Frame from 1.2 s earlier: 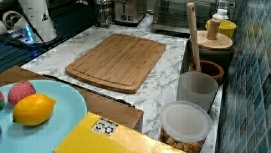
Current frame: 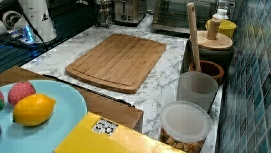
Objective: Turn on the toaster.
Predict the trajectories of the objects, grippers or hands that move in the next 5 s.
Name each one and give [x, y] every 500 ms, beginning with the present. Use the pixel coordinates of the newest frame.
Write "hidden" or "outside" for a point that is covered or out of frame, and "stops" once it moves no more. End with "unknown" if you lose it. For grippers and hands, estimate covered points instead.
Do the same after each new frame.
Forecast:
black toaster lever: [123, 1] [123, 1] [123, 1] [123, 1] [123, 1] [123, 2] [123, 3] [123, 4] [123, 6] [123, 9] [123, 11]

